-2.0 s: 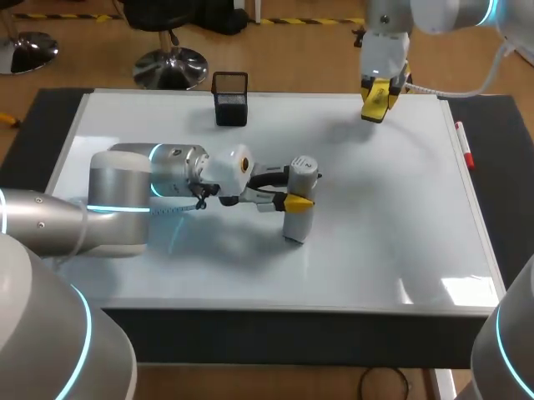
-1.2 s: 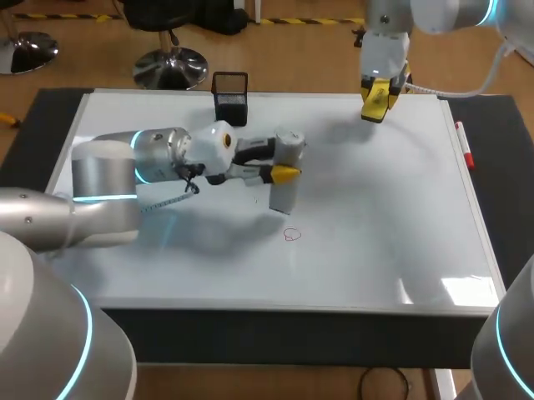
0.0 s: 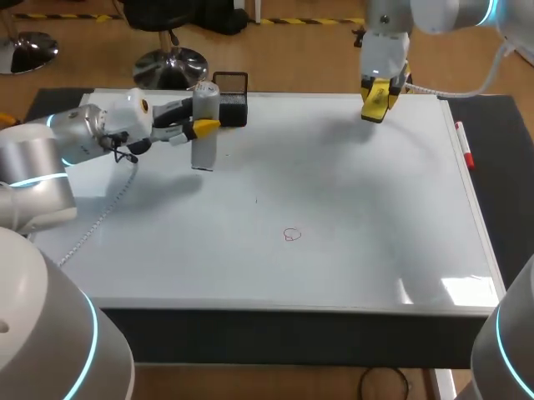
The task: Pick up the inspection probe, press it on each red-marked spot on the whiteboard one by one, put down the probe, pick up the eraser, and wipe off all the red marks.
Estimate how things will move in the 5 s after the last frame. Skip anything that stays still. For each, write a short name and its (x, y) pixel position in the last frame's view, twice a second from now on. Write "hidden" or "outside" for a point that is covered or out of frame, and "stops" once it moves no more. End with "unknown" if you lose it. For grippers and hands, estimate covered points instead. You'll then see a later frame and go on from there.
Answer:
yellow whiteboard eraser: (377, 100) (377, 100) (376, 101) (368, 113) (343, 145) (309, 179) (290, 199) (285, 208) (288, 195) (287, 200) (283, 211)
robot's right gripper: (380, 101) (380, 101) (380, 101) (372, 114) (344, 145) (310, 180) (291, 195) (285, 205) (289, 191) (289, 194) (283, 207)

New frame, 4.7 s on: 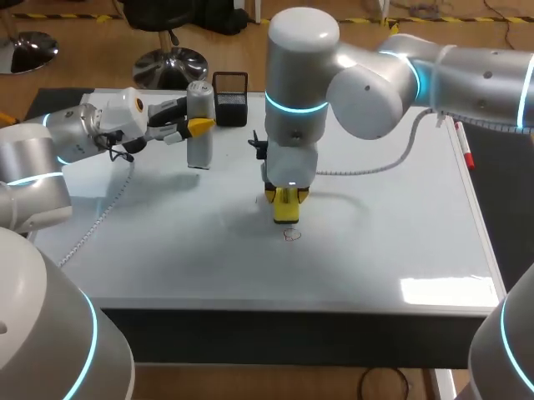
yellow whiteboard eraser: (286, 202) (282, 221) (282, 232) (291, 233) (302, 234) (306, 233) (284, 225) (284, 228) (305, 233) (298, 233) (291, 233)
robot's right gripper: (287, 198) (281, 217) (282, 230) (291, 231) (310, 233) (307, 228) (282, 223) (283, 225) (306, 231) (310, 231) (288, 230)

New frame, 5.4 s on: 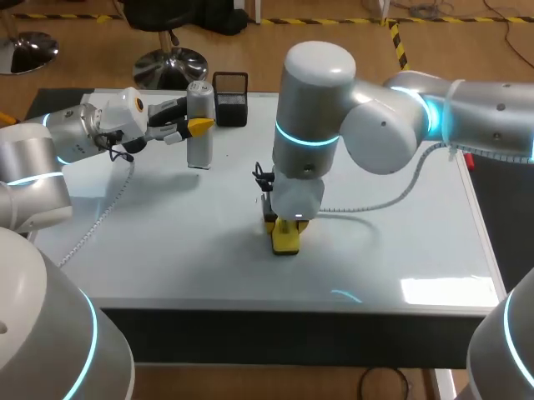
yellow whiteboard eraser: (285, 233) (307, 229) (313, 229) (304, 236) (306, 216) (316, 183) (324, 155) (323, 150) (322, 145) (317, 133) (309, 118)
robot's right gripper: (286, 230) (308, 227) (315, 226) (303, 231) (300, 222) (317, 176) (323, 152) (322, 152) (325, 147) (318, 131) (308, 117)

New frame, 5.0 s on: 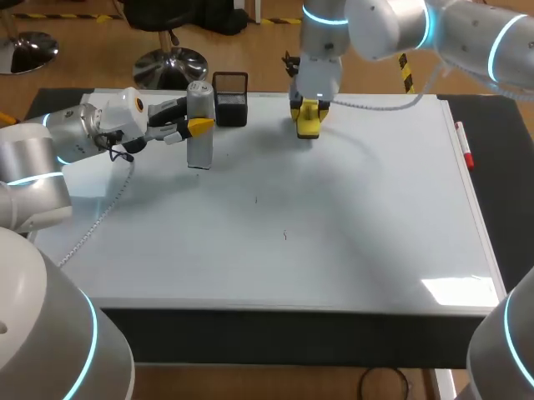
robot's right gripper: (308, 117) (305, 115) (303, 117) (303, 118) (304, 120) (309, 112) (321, 99) (332, 88) (336, 80) (346, 78) (353, 89)

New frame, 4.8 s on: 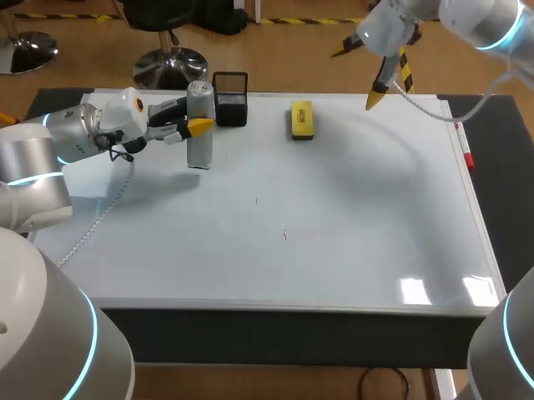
grey cylindrical inspection probe: (200, 125) (201, 111) (201, 96) (201, 82) (207, 50) (226, 39) (231, 42) (231, 51) (232, 60) (233, 69) (232, 75)
robot's left gripper: (206, 108) (206, 108) (205, 107) (206, 65) (207, 30) (232, 22) (235, 26) (237, 34) (238, 45) (239, 54) (238, 61)

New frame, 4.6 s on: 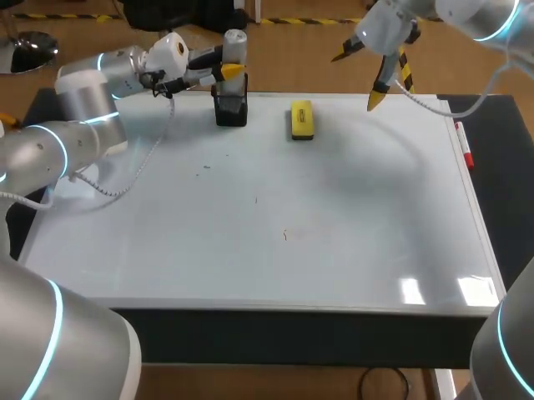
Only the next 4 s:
grey cylindrical inspection probe: (233, 71) (232, 76) (233, 81) (227, 79) stops
robot's left gripper: (239, 56) (238, 61) (239, 61) (238, 56) (230, 50) (211, 52) (196, 62) (189, 66) (184, 75)

